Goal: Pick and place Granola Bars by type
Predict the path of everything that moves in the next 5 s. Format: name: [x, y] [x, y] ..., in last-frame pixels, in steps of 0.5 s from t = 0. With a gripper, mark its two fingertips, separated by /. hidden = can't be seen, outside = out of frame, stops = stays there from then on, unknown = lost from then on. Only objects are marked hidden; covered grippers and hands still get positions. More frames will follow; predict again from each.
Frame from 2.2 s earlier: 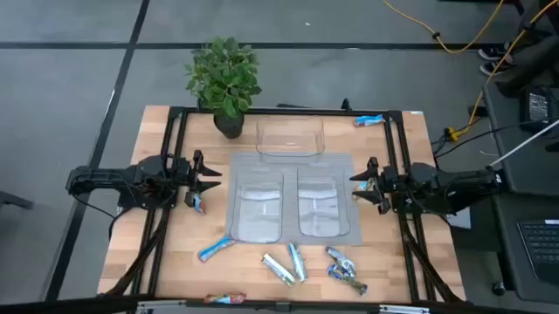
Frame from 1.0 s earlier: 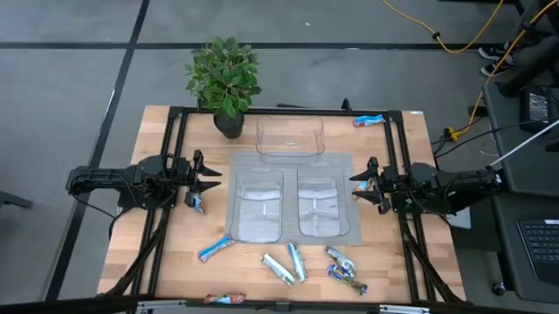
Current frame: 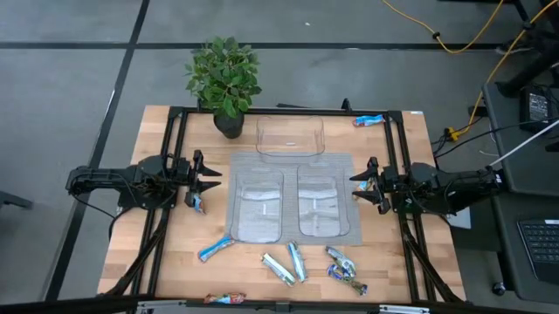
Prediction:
robot's left gripper: [222, 176]/[221, 183] [222, 176]/[221, 183] [222, 168]/[222, 175] [201, 150]/[201, 156] [208, 160]/[208, 165] [196, 177]/[197, 183] [194, 184]/[196, 199] [202, 192]/[208, 206] [194, 198]/[206, 208] [196, 203]/[208, 212] [204, 208]/[206, 209]

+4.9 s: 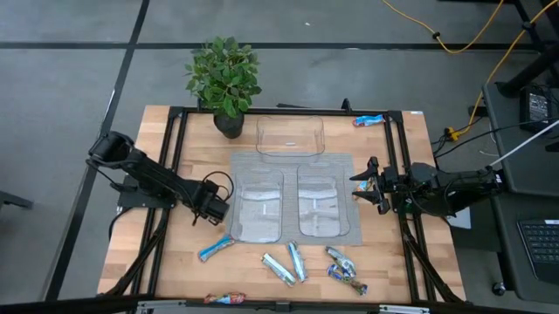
blue-wrapped granola bar: hidden hidden [211, 159] [231, 167] [250, 175] hidden hidden hidden hidden [260, 212] [260, 212]
robot's left gripper: [201, 207]/[205, 210] [209, 200]/[210, 201] [220, 168]/[221, 169] [230, 172]/[230, 174] [254, 184]/[254, 186] [262, 205]/[262, 207] [263, 218]/[264, 220] [260, 213]/[261, 217] [258, 205]/[260, 216] [220, 215]/[222, 224] [213, 223]/[215, 232]

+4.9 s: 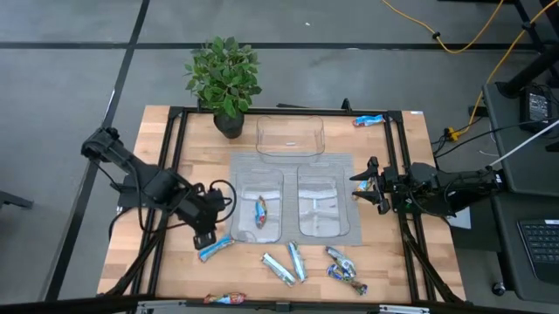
blue-wrapped granola bar: [216, 248] [216, 248] [216, 248] [215, 247] [215, 247] [214, 246] [211, 245] [210, 233] [211, 214] [218, 193] [235, 170]
robot's left gripper: [214, 220]/[216, 230] [205, 235]/[210, 246] [209, 243]/[217, 255] [211, 244]/[220, 256] [210, 243]/[217, 250] [211, 244]/[215, 247] [209, 247]/[211, 249] [220, 240]/[221, 241] [216, 218]/[215, 219] [225, 198]/[225, 199] [237, 170]/[237, 171]

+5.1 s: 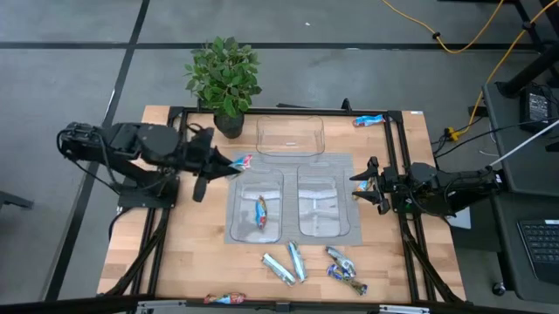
blue-wrapped granola bar: [238, 166] [260, 170] [262, 174] [262, 184] [260, 194] [259, 202] [258, 208] stops
robot's left gripper: [241, 169]/[241, 170] [260, 173]/[260, 174] [260, 178]/[260, 179] [261, 185]/[261, 187] [260, 194]/[260, 195] [257, 202]/[257, 203] [257, 205]/[257, 207] [258, 206]/[257, 213] [257, 210]/[256, 219] [264, 212]/[262, 221] [256, 237]/[254, 247]

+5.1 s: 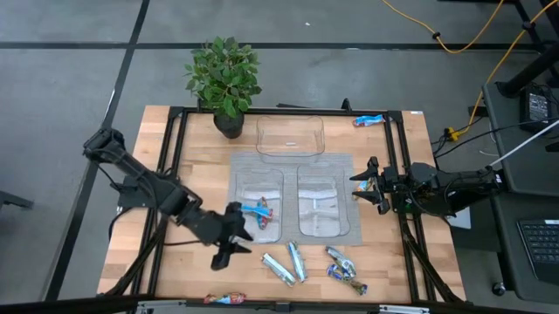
blue and red granola bar: [224, 298] [224, 298] [224, 298] [224, 298] [224, 298] [224, 298] [224, 298] [224, 298] [227, 297] [226, 290] [225, 262]
robot's left gripper: [254, 242]/[252, 252] [229, 277]/[225, 285] [209, 309]/outside [209, 310]/outside [214, 293]/[211, 301] [218, 288]/[211, 305] [221, 290]/[215, 306] [218, 296]/[217, 300] [222, 298]/[221, 298] [218, 292]/[217, 292] [226, 258]/[226, 258]

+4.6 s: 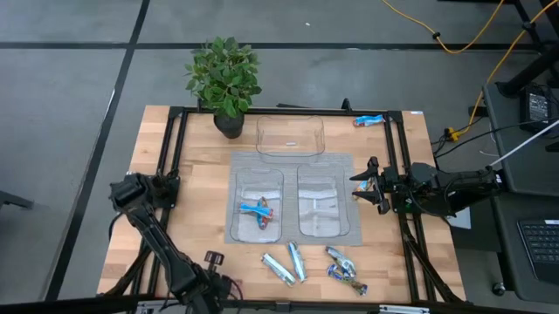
blue and red granola bar: [226, 289] [225, 255] [224, 221] [223, 188] [221, 175] [231, 161] [245, 166] [258, 177] [261, 186] [261, 191] [263, 194]
robot's left gripper: [215, 285]/[215, 286] [229, 252]/[229, 252] [229, 216]/[229, 217] [221, 194]/[221, 195] [218, 182]/[218, 182] [228, 169]/[228, 170] [244, 162]/[244, 163] [260, 178]/[260, 179] [257, 194]/[258, 195] [254, 192]/[255, 195] [264, 196]/[266, 202]

